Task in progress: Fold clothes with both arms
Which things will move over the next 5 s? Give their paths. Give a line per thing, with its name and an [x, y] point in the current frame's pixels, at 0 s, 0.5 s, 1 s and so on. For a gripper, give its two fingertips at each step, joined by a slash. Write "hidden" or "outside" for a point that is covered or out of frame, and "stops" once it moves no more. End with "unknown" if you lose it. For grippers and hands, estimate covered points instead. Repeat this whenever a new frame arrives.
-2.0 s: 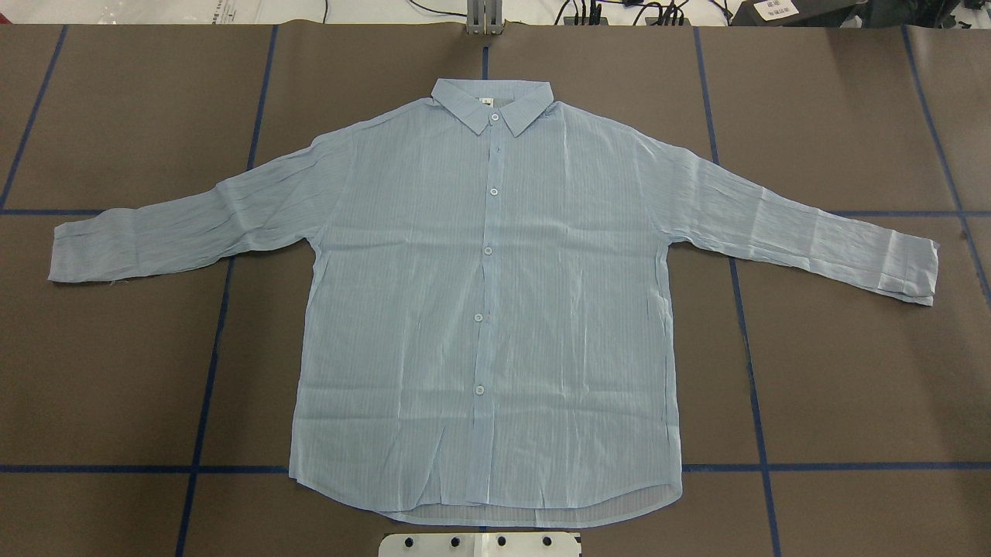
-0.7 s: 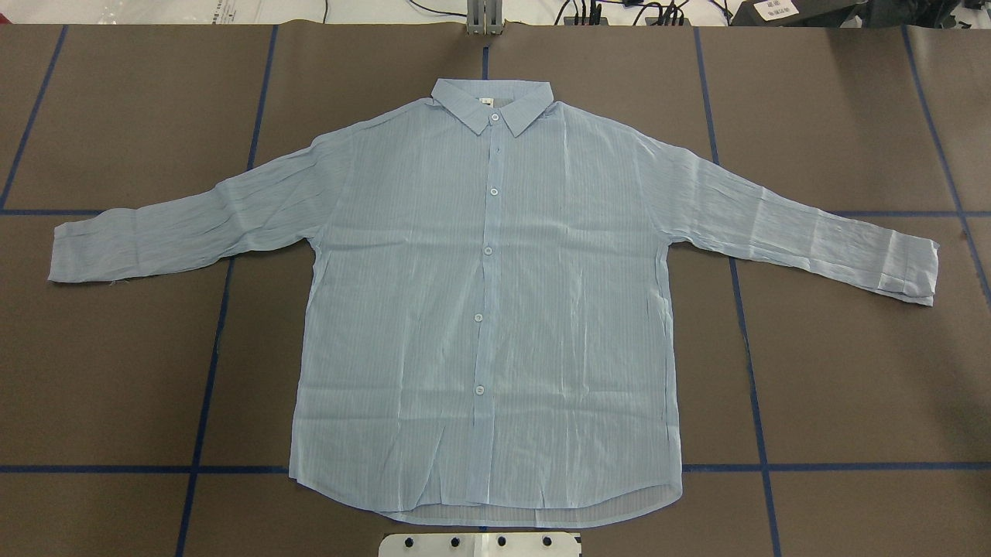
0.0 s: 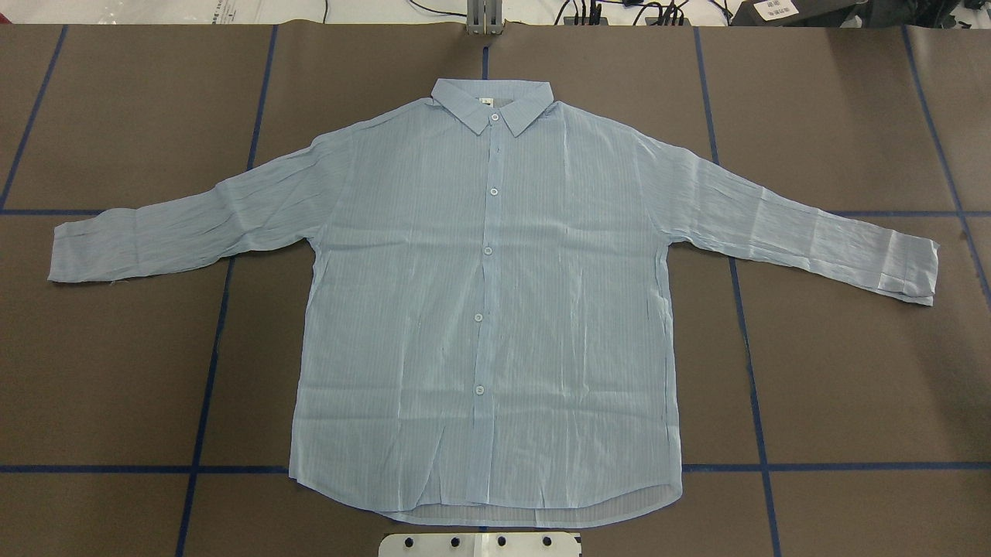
light blue button-up shirt: [489, 299] [489, 299] [489, 299] [489, 299] [489, 299] [489, 299] [489, 299] [485, 299] [471, 300] [466, 301] [462, 303]
robot's right gripper: outside [975, 193]/outside [931, 224]/[974, 227] [917, 236]/[957, 238] [914, 242]/[944, 243] [913, 246]/[942, 246] [924, 246]/[925, 246] [887, 198]/[888, 198] [717, 138]/[717, 138] [556, 129]/[556, 129] [451, 151]/[451, 151]

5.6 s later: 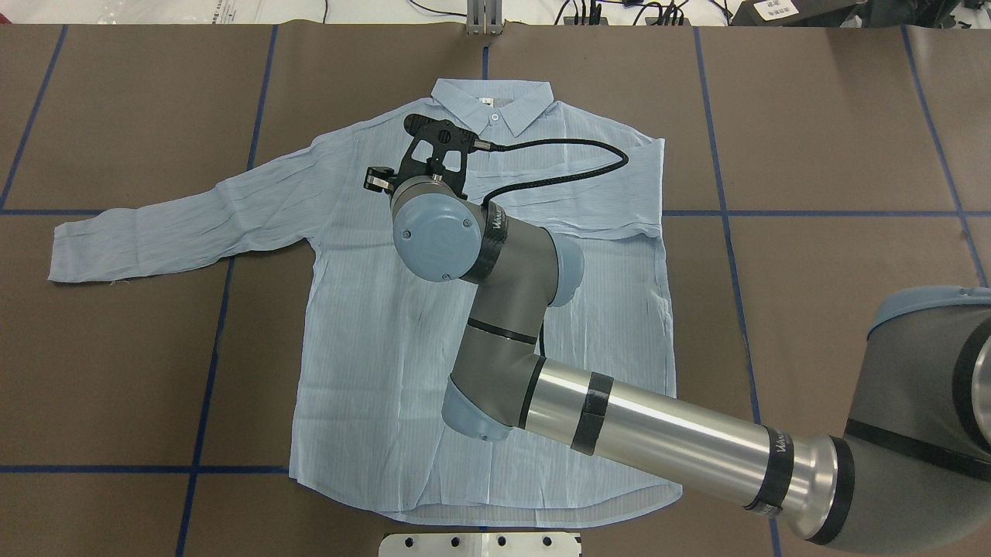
robot's left gripper: outside outside outside outside/[22, 207] [32, 247]/[65, 250] [42, 263]/[72, 266] [45, 267]/[75, 271] [51, 270]/[78, 273] [61, 275]/[63, 275] [78, 255]/[78, 255] [165, 176]/[165, 176]
robot's right gripper: [402, 177]/[420, 182] [408, 142]/[466, 161] [590, 79]/[652, 92] [831, 88]/[894, 87] [942, 104]/outside [949, 108]/outside stops

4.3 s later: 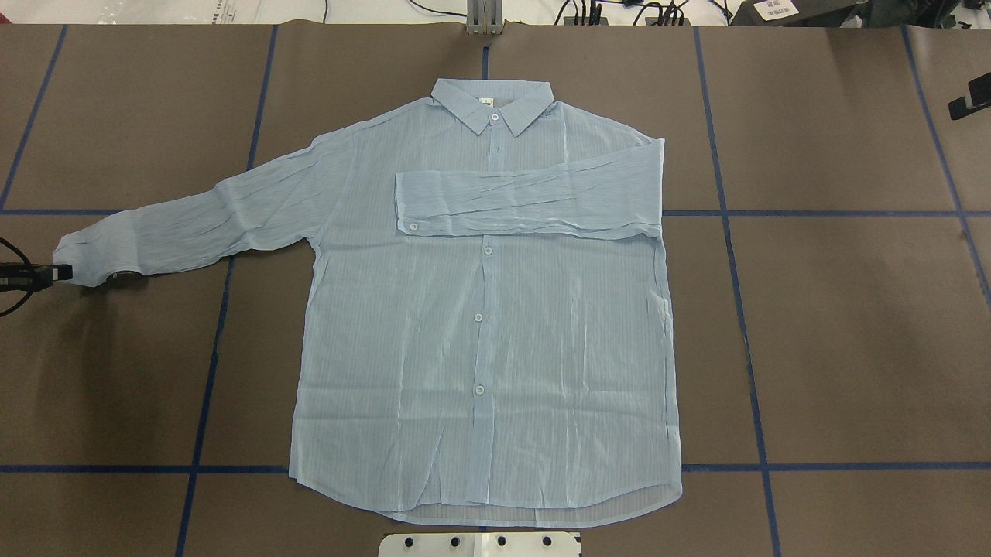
light blue button-up shirt: [458, 305] [464, 303] [476, 305] [485, 307] stops
robot's left gripper: [69, 269]/[69, 269] [121, 205]/[122, 205] [311, 133]/[311, 132] [481, 157]/[481, 156] [521, 219]/[522, 219] [543, 252]/[557, 251] [472, 267]/[527, 273] [384, 299]/[444, 310] [310, 353]/[371, 359] [298, 431]/[358, 432] [288, 439]/[328, 440]
robot's right gripper: [952, 113]/outside [953, 114]/outside [952, 113]/outside [952, 113]/outside [952, 114]/outside [951, 113]/outside [910, 133]/[970, 139] [817, 245]/[881, 257] [727, 359]/[791, 372] [711, 389]/[775, 402] [710, 391]/[773, 403]

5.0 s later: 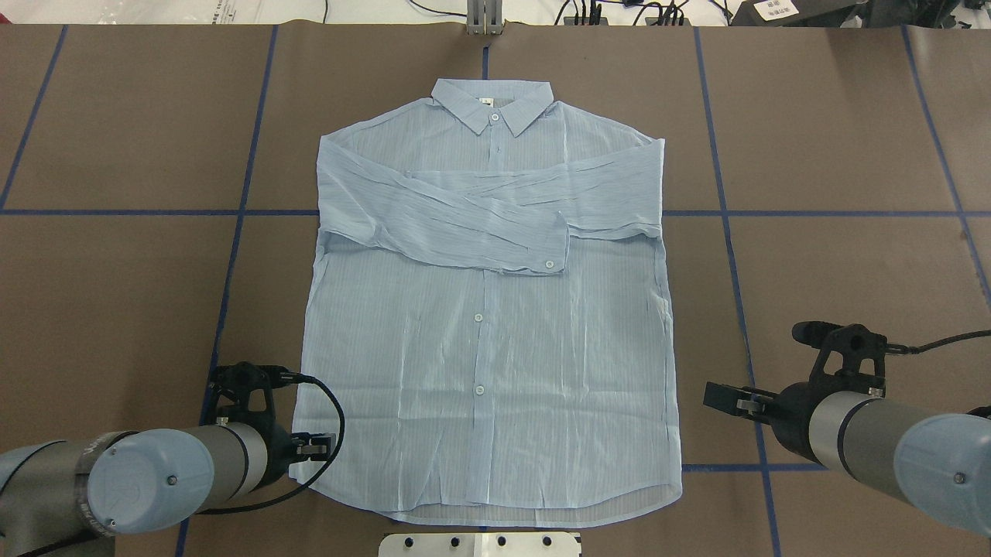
robot's left gripper: [287, 439]/[327, 440] [286, 446]/[323, 447] [290, 457]/[323, 458] [302, 460]/[312, 460] [308, 459]/[308, 459] [318, 456]/[318, 456] [319, 444]/[319, 444] stops
robot's right gripper: [710, 391]/[773, 403] [709, 391]/[772, 404] [709, 392]/[772, 405] [707, 395]/[771, 407] [706, 397]/[770, 409] [694, 414]/[756, 431] [688, 446]/[730, 459] [679, 461]/[708, 470] [653, 464]/[681, 472] [661, 471]/[690, 478] [664, 474]/[683, 479]

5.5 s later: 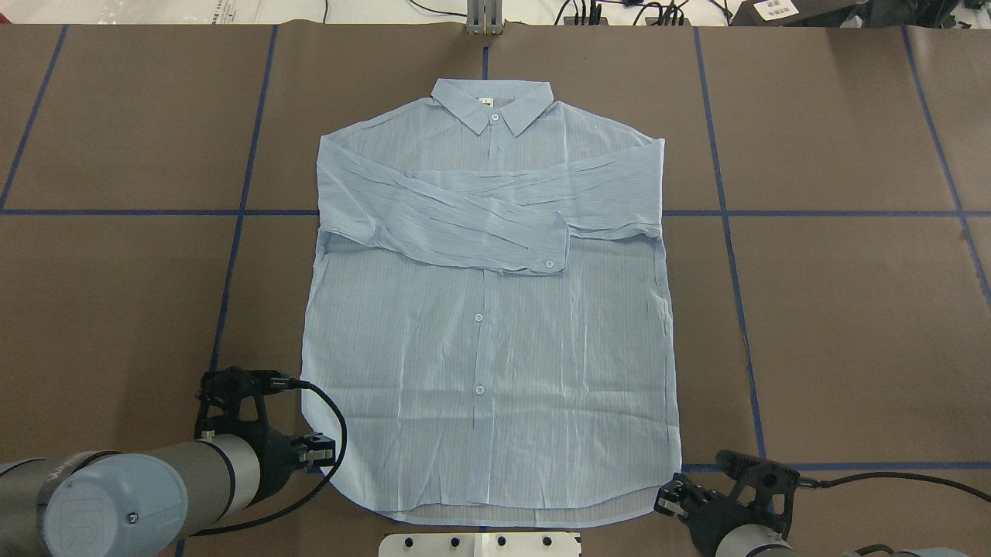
light blue button-up shirt: [491, 309] [499, 326] [500, 358] [497, 352] [494, 306] [494, 283] [495, 274] stops
robot's left gripper: [319, 439]/[319, 439] [317, 448]/[317, 448] [250, 493]/[250, 493] [279, 438]/[279, 438] [289, 292]/[289, 292] [304, 212]/[304, 212] [333, 189]/[333, 189] [327, 185]/[327, 185] [319, 191]/[319, 191] [317, 193]/[318, 193] [285, 210]/[327, 218]
robot's right gripper: [676, 479]/[676, 479] [690, 483]/[691, 483] [757, 519]/[757, 519] [737, 453]/[737, 453] [699, 304]/[699, 304] [683, 205]/[683, 205] [680, 173]/[680, 174] [677, 182]/[677, 182] [662, 188]/[664, 188] [651, 188]/[668, 194] [636, 176]/[690, 193]

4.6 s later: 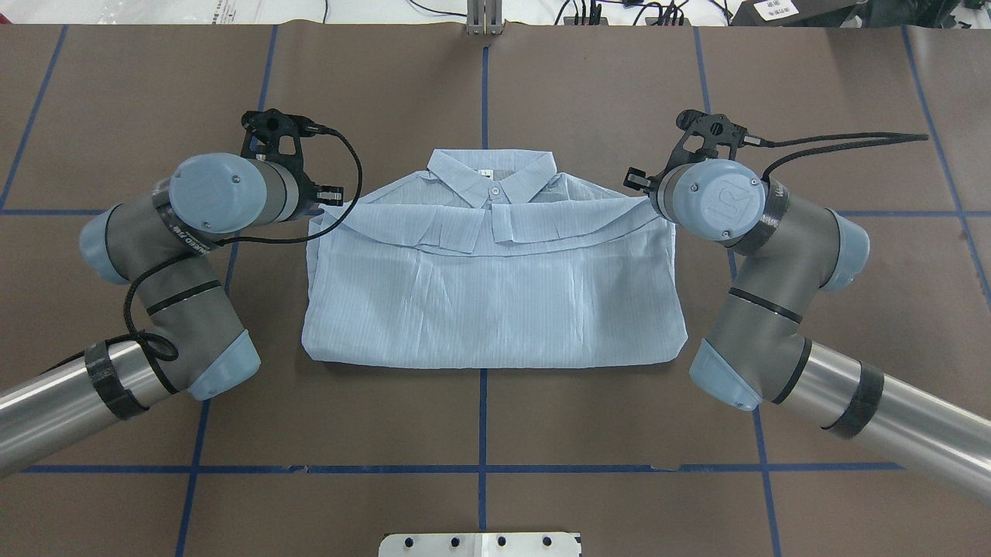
light blue button-up shirt: [494, 274] [494, 274] [494, 274] [494, 274] [492, 271] [486, 262] [457, 244] [427, 225] [397, 207] stops
robot's left gripper: [313, 193]/[321, 194] [273, 221]/[326, 231] [281, 318]/[336, 323] [305, 357]/[343, 359] [329, 359]/[332, 359] [295, 298]/[295, 298] [249, 194]/[249, 194] [265, 101]/[265, 101] [262, 73]/[270, 75] [244, 95]/[291, 105] [260, 114]/[309, 123]
robot's right gripper: [646, 184]/[674, 194] [636, 175]/[690, 192] [638, 170]/[693, 186] [638, 170]/[693, 185] [638, 171]/[693, 187] [631, 175]/[686, 191] [622, 182]/[676, 199] [599, 190]/[654, 208] [567, 190]/[622, 209] [509, 177]/[556, 206] [492, 181]/[532, 208]

